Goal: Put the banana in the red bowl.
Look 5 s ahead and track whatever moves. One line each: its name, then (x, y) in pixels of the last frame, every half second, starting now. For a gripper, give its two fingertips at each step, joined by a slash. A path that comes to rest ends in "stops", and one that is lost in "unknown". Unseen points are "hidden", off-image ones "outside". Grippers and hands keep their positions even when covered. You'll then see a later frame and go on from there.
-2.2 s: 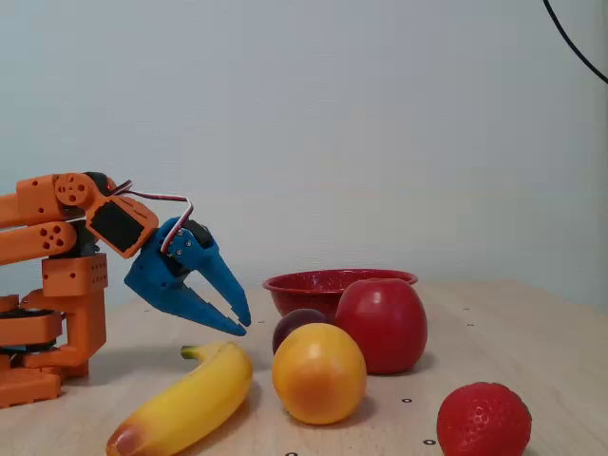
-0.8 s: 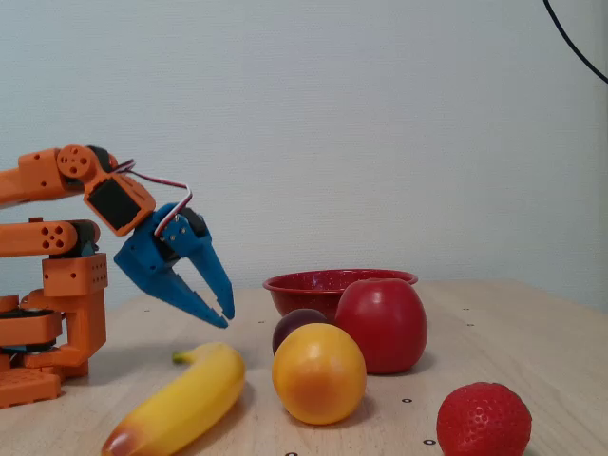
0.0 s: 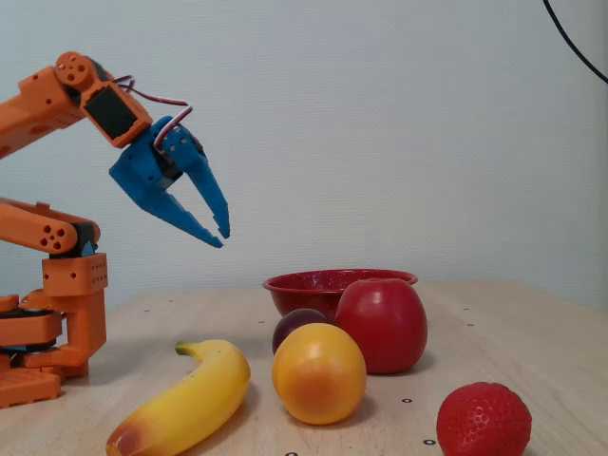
yellow-orange peach: (319, 373) (319, 373) (319, 373) (319, 373) (321, 374) (327, 378) stops
blue robot gripper: (220, 246)/(227, 237) (219, 253)/(229, 245) (181, 318)/(203, 316) (160, 336)/(271, 315) (158, 371)/(296, 328) (165, 390)/(310, 332) (157, 398)/(305, 345) (160, 397)/(301, 352) (160, 397)/(289, 377) (159, 397)/(265, 402) (161, 399)/(241, 414)

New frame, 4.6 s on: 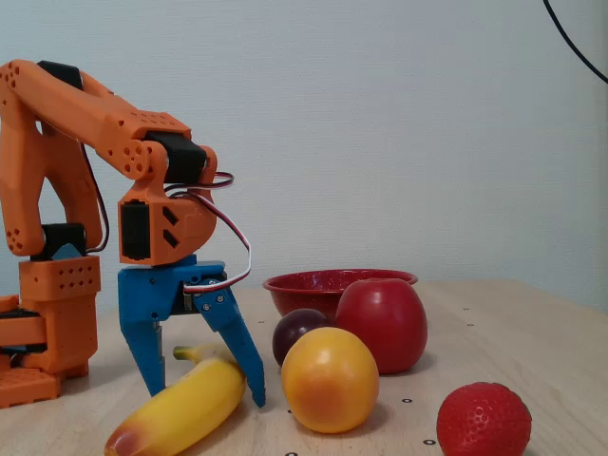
yellow banana: (184, 402) (181, 401) (152, 316) (207, 230) (263, 182) (294, 205) (321, 242) (345, 264) (375, 270) (382, 269) (382, 269)
blue robot gripper: (159, 397)/(260, 406) (161, 399)/(237, 416) (144, 310)/(215, 334) (204, 242)/(262, 244) (265, 207)/(308, 183) (301, 226)/(330, 188) (327, 261)/(351, 223) (329, 280)/(355, 243) (325, 259)/(346, 234) (308, 237)/(313, 228) (269, 269)/(275, 260)

